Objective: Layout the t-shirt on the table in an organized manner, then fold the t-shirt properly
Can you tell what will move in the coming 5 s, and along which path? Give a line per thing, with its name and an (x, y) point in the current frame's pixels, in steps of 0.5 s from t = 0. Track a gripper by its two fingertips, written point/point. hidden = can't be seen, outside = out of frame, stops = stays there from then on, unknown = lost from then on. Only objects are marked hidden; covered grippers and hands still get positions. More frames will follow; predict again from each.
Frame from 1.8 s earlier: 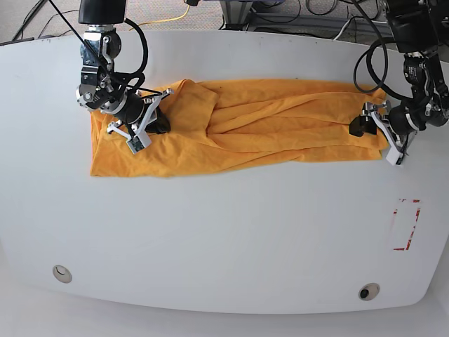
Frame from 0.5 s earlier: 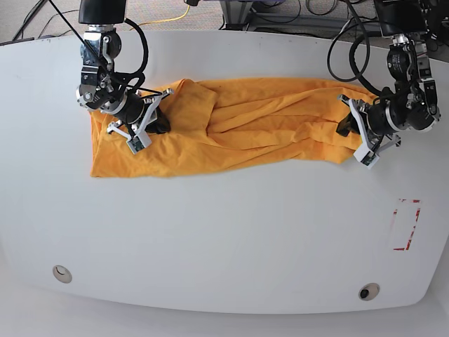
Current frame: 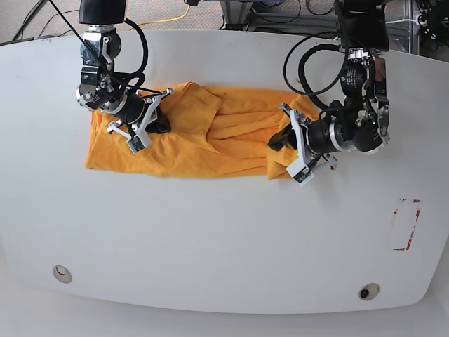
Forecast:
orange t-shirt: (201, 132) (192, 135) stops
robot's left gripper: (276, 153)/(274, 151) (233, 159)/(232, 157) (225, 164)/(224, 162) (218, 163)/(208, 151) (200, 188)/(183, 162) (281, 203)/(261, 180) (274, 189)/(261, 170) (256, 166)/(248, 152) (261, 150)/(261, 149) (271, 149)/(270, 149) (271, 149)/(270, 149)
robot's right gripper: (167, 131)/(165, 132) (171, 131)/(170, 132) (175, 131)/(173, 132) (175, 132)/(173, 132) (175, 132)/(173, 133) (175, 132)/(173, 132) (174, 134)/(172, 135) (152, 155)/(134, 166) (103, 158)/(76, 162) (95, 142)/(81, 136) (101, 136)/(89, 129)

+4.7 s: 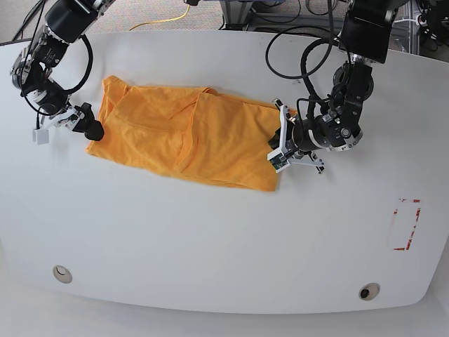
orange t-shirt: (191, 138) (191, 138) (192, 138) (193, 138) (195, 139) (206, 141) (225, 143) (238, 144) stops
robot's left gripper: (270, 149)/(270, 149) (270, 149)/(270, 149) (270, 149)/(270, 149) (270, 149)/(270, 149) (269, 147)/(268, 146) (268, 145)/(268, 145) (268, 145)/(268, 145) (266, 146)/(266, 145) (262, 146)/(261, 145) (277, 164)/(277, 163) (283, 155)/(283, 155)
robot's right gripper: (97, 141)/(84, 134) (110, 137)/(98, 130) (129, 136)/(117, 131) (132, 134)/(125, 131) (129, 137)/(128, 136) (144, 151)/(142, 152) (205, 163)/(203, 164) (242, 164)/(240, 165) (257, 161)/(256, 162) (247, 159)/(245, 159) (245, 158)/(243, 159)

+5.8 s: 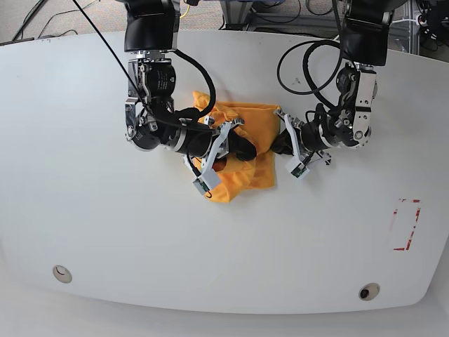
orange t-shirt: (235, 146) (233, 149) (238, 152) (239, 153) (239, 152) (239, 151) (240, 151) (240, 151) (241, 151) (244, 149) (244, 149)
robot's left gripper: (273, 151)/(272, 151) (272, 151)/(272, 151) (278, 150)/(278, 150) (283, 152)/(283, 151) (282, 152)/(282, 152) (303, 160)/(303, 160) (305, 166)/(305, 166) (309, 166)/(309, 166) (316, 169)/(316, 168) (337, 185)/(336, 184) (327, 185)/(326, 184)
robot's right gripper: (252, 159)/(250, 159) (273, 156)/(254, 164) (299, 153)/(271, 172) (298, 150)/(271, 176) (305, 132)/(281, 165) (250, 150)/(225, 183) (248, 136)/(225, 168) (247, 130)/(234, 148) (270, 146)/(255, 163) (296, 191)/(280, 207) (257, 184)/(242, 201)

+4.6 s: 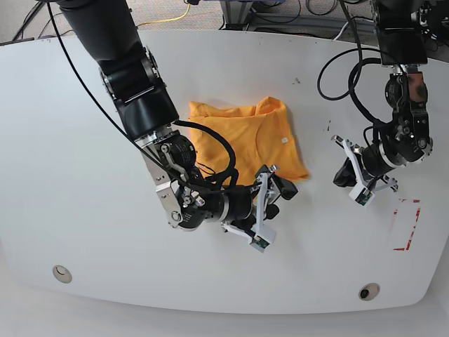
orange t-shirt: (244, 149) (244, 149) (244, 149) (244, 148) (243, 145) (232, 145) (219, 147) (219, 146) (218, 143) stops
robot's left gripper: (336, 187)/(336, 186) (317, 181)/(317, 181) (280, 175)/(280, 175) (253, 160)/(253, 159) (262, 146)/(262, 146) (275, 165)/(275, 164) (269, 185)/(269, 185) (247, 153)/(247, 153) (241, 136)/(241, 136) (269, 161)/(269, 160) (271, 180)/(271, 179)
robot's right gripper: (294, 194)/(279, 210) (246, 177)/(231, 194) (229, 183)/(215, 203) (230, 175)/(226, 182) (225, 165)/(220, 171) (196, 159)/(191, 165) (190, 210)/(183, 216) (192, 195)/(186, 200) (196, 169)/(190, 174) (187, 151)/(180, 156) (178, 163)/(172, 169)

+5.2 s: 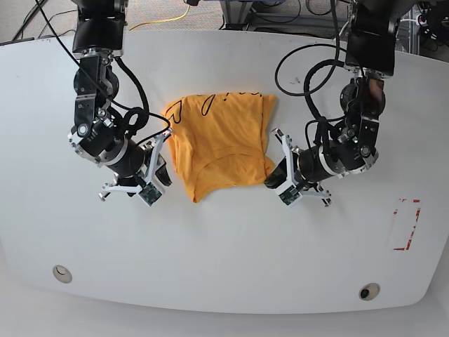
orange t-shirt: (221, 143) (221, 143) (220, 142) (219, 143) (219, 143) (219, 143) (220, 141) (262, 141) (321, 144) (332, 145) (343, 146)
robot's left gripper: (267, 186)/(267, 186) (247, 163)/(247, 163) (245, 142)/(245, 142) (259, 154)/(259, 154) (247, 176)/(247, 175) (199, 163)/(199, 163) (183, 151)/(183, 151) (236, 156)/(236, 156) (301, 160)/(301, 159) (286, 169)/(285, 169) (276, 150)/(276, 150)
robot's right gripper: (168, 184)/(161, 190) (177, 159)/(169, 165) (186, 137)/(179, 141) (179, 142)/(172, 146) (164, 165)/(156, 170) (135, 175)/(127, 180) (134, 174)/(126, 179) (127, 175)/(119, 179) (129, 166)/(121, 170) stops

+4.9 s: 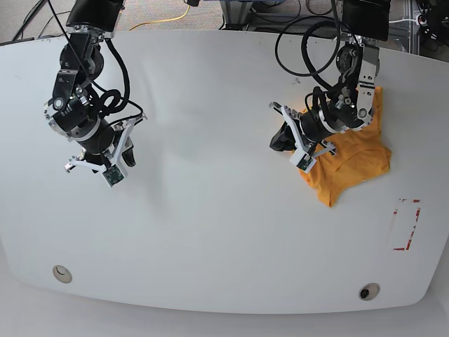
orange t-shirt: (338, 145) (362, 147) (373, 143) (377, 142) (382, 140) (408, 130) (422, 126) (424, 126) (424, 126) (425, 126) (431, 123)
robot's left gripper: (273, 153)/(273, 152) (319, 142)/(318, 142) (335, 148)/(335, 148) (320, 174)/(320, 174) (339, 161)/(339, 160) (373, 140)/(372, 140) (400, 143)/(400, 143) (403, 153)/(403, 153) (365, 150)/(365, 150) (389, 136)/(389, 136) (411, 124)/(410, 124)
robot's right gripper: (131, 167)/(123, 171) (130, 166)/(122, 171) (130, 166)/(122, 170) (130, 166)/(122, 171) (129, 166)/(121, 171) (122, 166)/(114, 170) (122, 162)/(114, 166) stops

